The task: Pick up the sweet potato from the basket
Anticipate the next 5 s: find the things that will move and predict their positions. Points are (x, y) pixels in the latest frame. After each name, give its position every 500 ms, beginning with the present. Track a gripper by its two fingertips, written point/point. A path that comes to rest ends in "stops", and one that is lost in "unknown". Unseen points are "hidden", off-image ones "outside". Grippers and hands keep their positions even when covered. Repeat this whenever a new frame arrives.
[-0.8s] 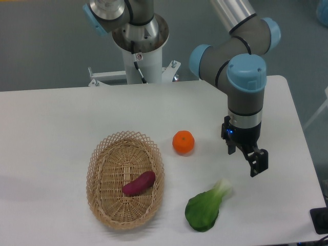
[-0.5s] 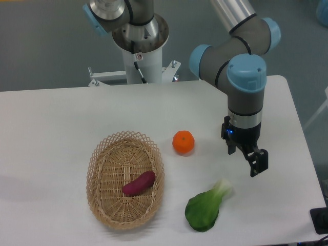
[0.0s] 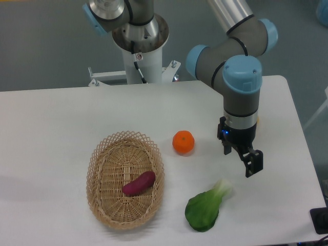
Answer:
purple sweet potato: (139, 183) (139, 183) (139, 183) (139, 183) (139, 183) (139, 183) (139, 183) (139, 183) (138, 183) (151, 182) (199, 172)
gripper: (249, 174)/(229, 154) (239, 172)/(213, 155) (210, 177)/(180, 165) (164, 181)/(141, 164) (146, 190)/(127, 171) (146, 189)/(126, 171) (146, 190)/(127, 172) (144, 189)/(129, 175) (141, 187)/(133, 180) (146, 186)/(138, 179) (205, 176)/(196, 170)

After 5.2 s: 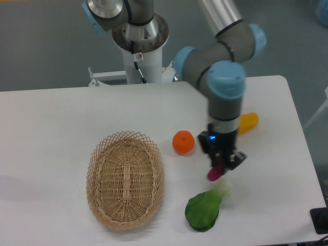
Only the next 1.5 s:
purple sweet potato: (219, 168) (238, 171) (236, 180) (228, 189)
gripper: (226, 170)/(218, 164) (254, 170)/(245, 164) (238, 186)/(230, 180) (231, 194)/(224, 187)

